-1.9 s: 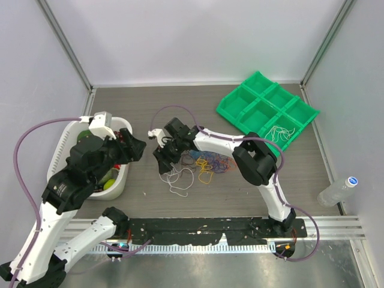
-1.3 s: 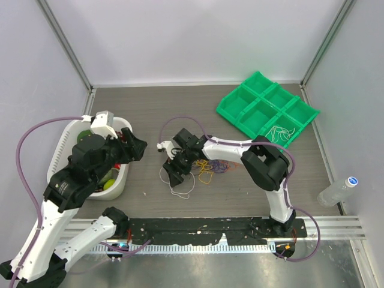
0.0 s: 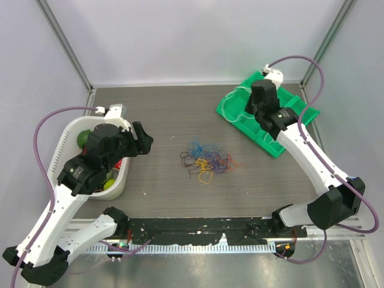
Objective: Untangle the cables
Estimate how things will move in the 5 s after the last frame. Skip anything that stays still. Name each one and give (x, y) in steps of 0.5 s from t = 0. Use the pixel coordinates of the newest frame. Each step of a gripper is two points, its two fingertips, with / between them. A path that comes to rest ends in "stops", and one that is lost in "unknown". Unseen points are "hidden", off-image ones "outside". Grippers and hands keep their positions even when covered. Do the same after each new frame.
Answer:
white cable: (236, 105) (271, 126) (268, 121) (277, 132) (277, 136) stops
dark brown cable: (190, 162) (190, 162) (190, 162) (190, 162) (190, 162) (190, 162) (190, 162) (190, 162) (190, 162) (190, 163) (180, 165)
yellow cable: (205, 170) (205, 170) (205, 170) (205, 170) (205, 170) (205, 170) (205, 170) (205, 170) (205, 170) (205, 170) (198, 175)
orange cable: (229, 163) (229, 163) (229, 163) (229, 163) (229, 163) (229, 163) (229, 163) (229, 163) (229, 163) (229, 163) (222, 166)
robot's left gripper: (135, 139)/(152, 138) (137, 140)/(155, 140) (142, 137)/(159, 138) (143, 136)/(160, 138) (142, 135)/(159, 137) (146, 137)/(164, 140) (160, 144)/(177, 146) (180, 156)/(190, 156) (185, 159)/(196, 158) (183, 165)/(190, 164) (170, 162)/(171, 162)
robot's right gripper: (251, 102)/(252, 102) (286, 123)/(287, 123) (276, 116)/(277, 116) (294, 134)/(295, 134) (289, 132)/(290, 132) (281, 134)/(281, 134) (274, 136)/(286, 140) (225, 148)/(235, 147) (210, 161)/(216, 160) (211, 154)/(219, 153) (201, 168)/(209, 165)

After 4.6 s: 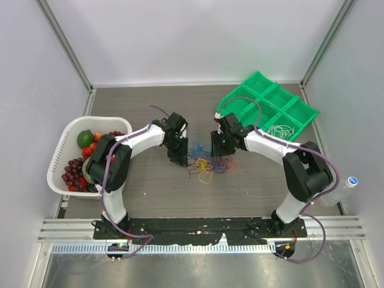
dark brown cable: (190, 163) (177, 165) (177, 150) (184, 143) (186, 145) (192, 136) (225, 118) (254, 116) (257, 120) stops
long purple cable: (209, 163) (205, 167) (203, 167) stops
yellow cable: (205, 170) (196, 176) stops
orange cable: (229, 163) (220, 167) stops
purple cable: (217, 164) (210, 172) stops
blue cable: (211, 157) (205, 162) stops
robot's left gripper: (183, 165)/(187, 164) (168, 163)/(168, 163) (167, 148)/(167, 148) (174, 135)/(174, 135) (180, 131)/(180, 131) (181, 125)/(181, 125) (162, 121)/(177, 120) (162, 128)/(178, 127) (170, 140)/(183, 139) (175, 159)/(183, 159) (178, 163)/(178, 163)
robot's right gripper: (212, 156)/(220, 155) (202, 163)/(212, 159) (185, 151)/(195, 147) (190, 108)/(196, 104) (179, 140)/(183, 133) (185, 138)/(186, 138) (232, 107)/(232, 107) (252, 118)/(255, 119) (257, 115)/(266, 118) (200, 152)/(207, 151) (191, 165)/(195, 164)

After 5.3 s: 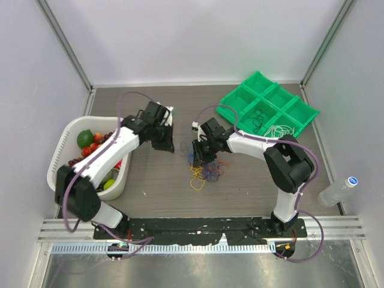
long purple cable: (201, 164) (177, 141) (155, 109) (147, 109) (154, 110) (163, 107) (174, 103) (181, 107) (188, 118) stops
blue cable: (196, 158) (191, 167) (189, 162) (181, 167) (178, 165) (178, 144) (183, 127) (190, 138) stops
yellow cable: (197, 176) (199, 175) (196, 165) (193, 165) (189, 164) (189, 164) (180, 163) (176, 168) stops
orange cable: (220, 166) (223, 166) (212, 179) (202, 181) (198, 180) (189, 174) (178, 166) (172, 162) stops
purple cable: (211, 172) (212, 172) (202, 176) (194, 178) (191, 176) (183, 165) (177, 153) (179, 156) (180, 157) stops
blue cable: (206, 164) (205, 166) (199, 168) (193, 167) (191, 165) (183, 153) (180, 142) (186, 152) (188, 151) stops
robot's left gripper: (173, 151)/(173, 151) (139, 92)/(139, 92) (98, 31)/(98, 31) (104, 33)/(105, 33) (112, 32)/(112, 32) (116, 42)/(116, 42) (141, 78)/(141, 78) (153, 96)/(153, 96) (179, 124)/(180, 124) (182, 124)/(185, 125) (185, 119)/(189, 120)
robot's right gripper: (194, 166)/(198, 165) (198, 165)/(201, 164) (197, 165)/(202, 164) (198, 157)/(208, 153) (176, 155)/(183, 145) (167, 137)/(168, 137) (174, 94)/(175, 94) (185, 98)/(185, 98) (178, 110)/(178, 110) (175, 109)/(175, 110) (174, 109)/(174, 109)

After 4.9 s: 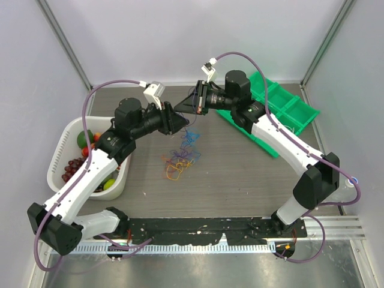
long purple cable: (189, 117) (187, 119) (182, 117) (182, 116) (173, 105) (160, 88) (172, 85) (173, 82) (167, 69) (169, 81) (174, 95)
blue cable: (190, 139) (190, 137) (180, 131) (177, 130) (173, 130) (170, 127) (178, 147) (179, 138) (182, 135) (185, 149) (185, 149)
orange cable: (172, 162) (172, 162) (171, 163) (171, 163) (173, 162) (177, 161) (182, 163) stops
purple cable: (182, 158) (182, 158) (178, 155) (178, 155) (176, 157) (174, 161) (182, 164) (187, 163) stops
blue cable: (190, 153) (190, 153) (182, 149) (182, 149) (176, 149) (167, 149) (189, 162) (197, 167) stops
robot's left gripper: (183, 119)/(188, 121) (184, 117)/(184, 117) (176, 113)/(176, 113) (178, 114)/(178, 114) (181, 113)/(181, 113) (160, 68)/(161, 68) (170, 71)/(170, 71) (170, 69)/(170, 69) (162, 55)/(163, 55) (169, 68)/(169, 68) (178, 97)/(178, 97)
robot's right gripper: (175, 109)/(175, 109) (176, 107)/(182, 110) (194, 140)/(204, 137) (182, 130)/(191, 125) (178, 128)/(178, 128) (199, 162)/(199, 162) (193, 128)/(204, 121) (168, 119)/(178, 109) (179, 149)/(189, 143) (195, 133)/(208, 126) (194, 95)/(202, 92)

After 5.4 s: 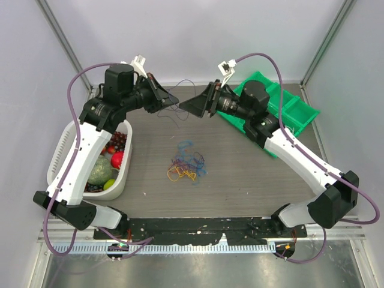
long purple cable: (178, 104) (176, 107) (185, 109) (221, 97) (237, 98) (240, 103) stops
robot's left gripper: (177, 100)/(177, 100) (177, 101)/(177, 101) (171, 107)/(178, 101) (151, 120)/(169, 109) (155, 123)/(172, 114) (157, 121)/(173, 114) (160, 121)/(177, 114) (162, 127)/(177, 120) (174, 148)/(183, 147) (182, 150)/(185, 150) (182, 137)/(183, 137)
robot's right gripper: (180, 105)/(187, 101) (172, 110)/(180, 107) (182, 108)/(182, 108) (226, 89)/(226, 89) (242, 89)/(242, 89) (243, 100)/(243, 100) (239, 94)/(241, 95) (236, 99)/(244, 102) (196, 152)/(203, 151) (196, 156)/(203, 156) (188, 161)/(192, 162)

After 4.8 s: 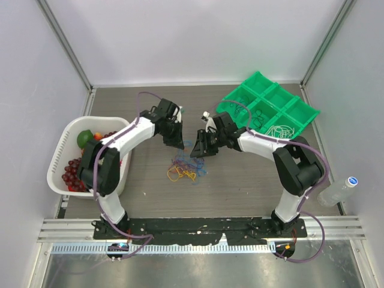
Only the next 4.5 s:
blue cable: (185, 149) (170, 128) (149, 99) (167, 99) (182, 103) (182, 109) (180, 115) (187, 112) (180, 112) (185, 113)
robot's left gripper: (183, 148)/(183, 148) (177, 107)/(177, 107) (133, 40)/(133, 40) (167, 58)/(167, 58) (176, 69)/(176, 69) (178, 69)/(178, 69) (180, 70)/(181, 70) stops
robot's right gripper: (191, 156)/(197, 157) (189, 165)/(192, 165) (191, 164)/(194, 165) (187, 114)/(197, 113) (195, 113)/(200, 123) (192, 113)/(195, 124) (184, 115)/(187, 127) (180, 109)/(184, 121) (186, 112)/(194, 121) (185, 118)/(190, 126)

